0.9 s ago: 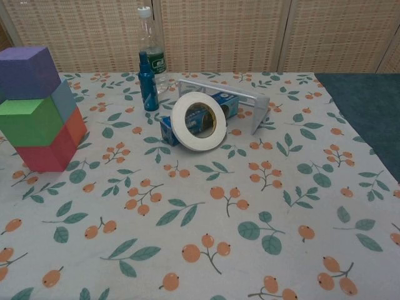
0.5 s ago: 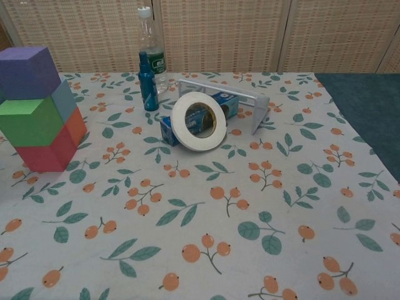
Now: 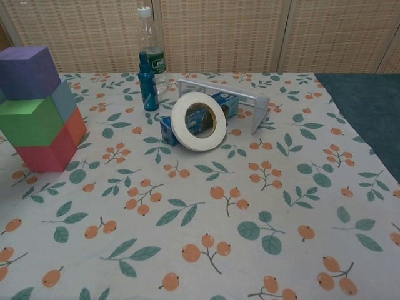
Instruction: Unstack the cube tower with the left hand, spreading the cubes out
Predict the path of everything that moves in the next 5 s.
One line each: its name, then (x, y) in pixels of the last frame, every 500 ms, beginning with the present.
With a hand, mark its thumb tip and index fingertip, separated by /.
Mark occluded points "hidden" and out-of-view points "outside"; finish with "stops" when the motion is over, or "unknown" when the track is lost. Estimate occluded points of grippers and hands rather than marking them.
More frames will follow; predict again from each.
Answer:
purple cube: (28, 73) (28, 73) (28, 72) (26, 64) (5, 56) (0, 161) (13, 203) (21, 212) stops
green cube: (29, 120) (29, 120) (29, 120) (29, 120) (29, 120) (29, 120) (29, 120) (29, 120) (29, 120) (29, 120) (58, 120)
light blue cube: (47, 101) (47, 101) (47, 101) (47, 101) (47, 101) (47, 101) (47, 101) (47, 101) (47, 101) (47, 101) (56, 98)
left robot hand: outside (30, 81)/(49, 34) (34, 83)/(50, 38) (33, 75)/(48, 39) (7, 66)/(19, 28) (0, 174)/(21, 127) (0, 217)/(35, 162) (0, 201)/(29, 142) outside outside (27, 138)/(51, 102)

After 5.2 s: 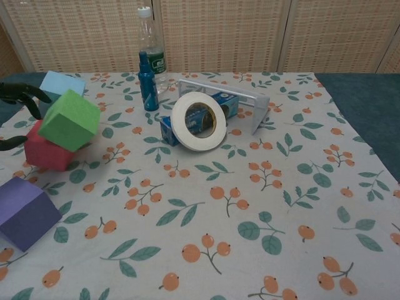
green cube: (70, 120) (115, 122) stops
light blue cube: (60, 96) (52, 101) (52, 101) (52, 99) (51, 95) (94, 115) (161, 162) (168, 167) stops
red cube: (51, 145) (44, 148) (44, 148) (44, 148) (44, 148) (44, 148) (44, 148) (44, 148) (44, 148) (31, 148) (17, 149)
left robot hand: (27, 138)/(51, 102) (71, 138)/(96, 95) (78, 125)/(101, 74) (67, 109)/(85, 68) (63, 104)/(77, 72) (104, 126)/(121, 91) (168, 178)/(193, 134) (157, 182)/(191, 129) (81, 158)/(109, 116) (46, 164)/(75, 124) (22, 142)/(44, 98)

